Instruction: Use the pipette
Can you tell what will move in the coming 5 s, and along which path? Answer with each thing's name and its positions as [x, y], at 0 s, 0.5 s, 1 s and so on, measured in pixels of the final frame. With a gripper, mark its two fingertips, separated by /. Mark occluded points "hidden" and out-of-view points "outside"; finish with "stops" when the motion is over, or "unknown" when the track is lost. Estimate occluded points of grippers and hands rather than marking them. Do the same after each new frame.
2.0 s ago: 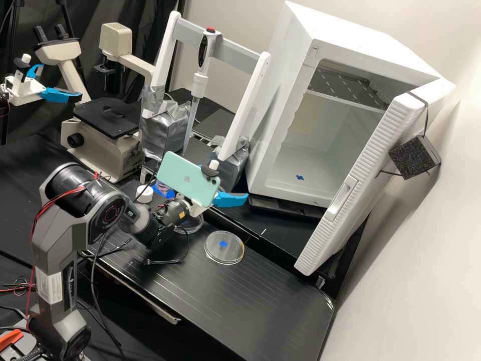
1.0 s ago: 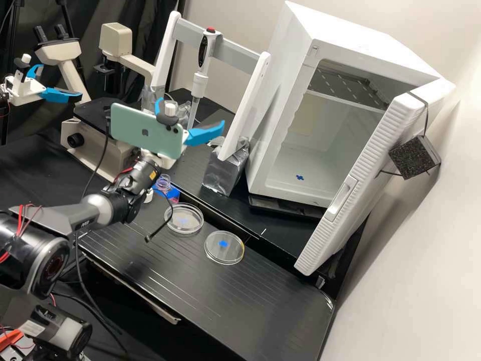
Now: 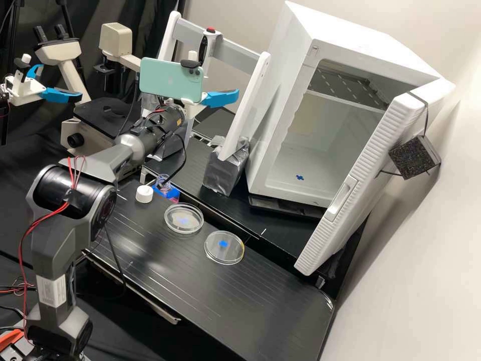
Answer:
white pipette with red button: [198, 89] [198, 89] [198, 89] [198, 89] [200, 89] [201, 90] [201, 88] [205, 82] [208, 74] [192, 94] [187, 109]
robot's right gripper: [216, 87]/[205, 84] [219, 82]/[208, 79] [215, 81]/[204, 78] [214, 81]/[203, 78] [214, 81]/[203, 79] [214, 81]/[203, 79] [211, 81]/[200, 78] [220, 72]/[209, 68] [227, 67]/[215, 62] [207, 84]/[195, 79] [200, 105]/[188, 99]

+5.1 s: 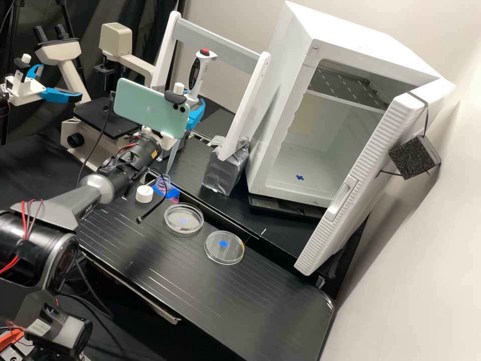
white pipette with red button: [186, 111] [185, 114] [180, 121] [177, 128] [170, 134] [172, 142] [177, 146] [174, 135] [181, 115] stops
robot's right gripper: [200, 103]/[189, 98] [200, 106]/[189, 101] [193, 110]/[182, 105] [192, 120]/[180, 115] [181, 126]/[170, 121] [182, 135]/[171, 130] [190, 142]/[179, 137] [187, 133]/[176, 128] [189, 108]/[177, 102] [209, 105]/[196, 98] [194, 107]/[181, 104]

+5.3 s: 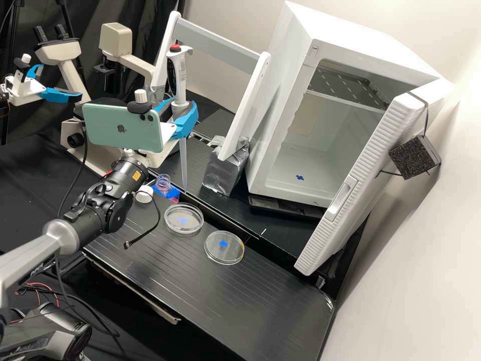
white pipette with red button: [180, 115] [179, 125] [181, 128] [182, 130] [186, 123] [192, 88] [203, 76] [210, 76] [206, 76] [198, 77] [195, 85]
robot's right gripper: [193, 108]/[180, 106] [191, 115]/[179, 113] [193, 116]/[180, 114] [193, 119]/[181, 117] [197, 120]/[185, 118] [207, 76]/[194, 73] [216, 62]/[204, 59] [226, 65]/[214, 62] [219, 66]/[207, 62] [214, 67]/[203, 63] [210, 74]/[199, 70]

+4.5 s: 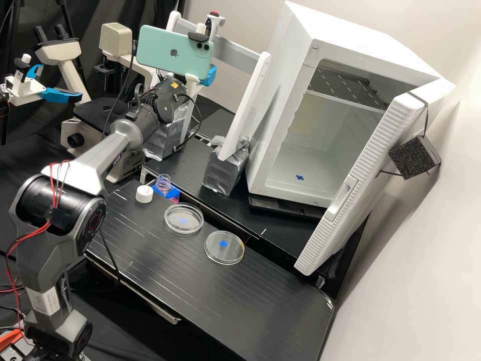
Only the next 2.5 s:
white pipette with red button: [198, 77] [195, 85] stops
robot's right gripper: [214, 67]/[203, 63] [210, 74]/[199, 70] [208, 78]/[197, 74] [228, 87]/[174, 68] [228, 103]/[175, 84] [228, 117]/[168, 91]

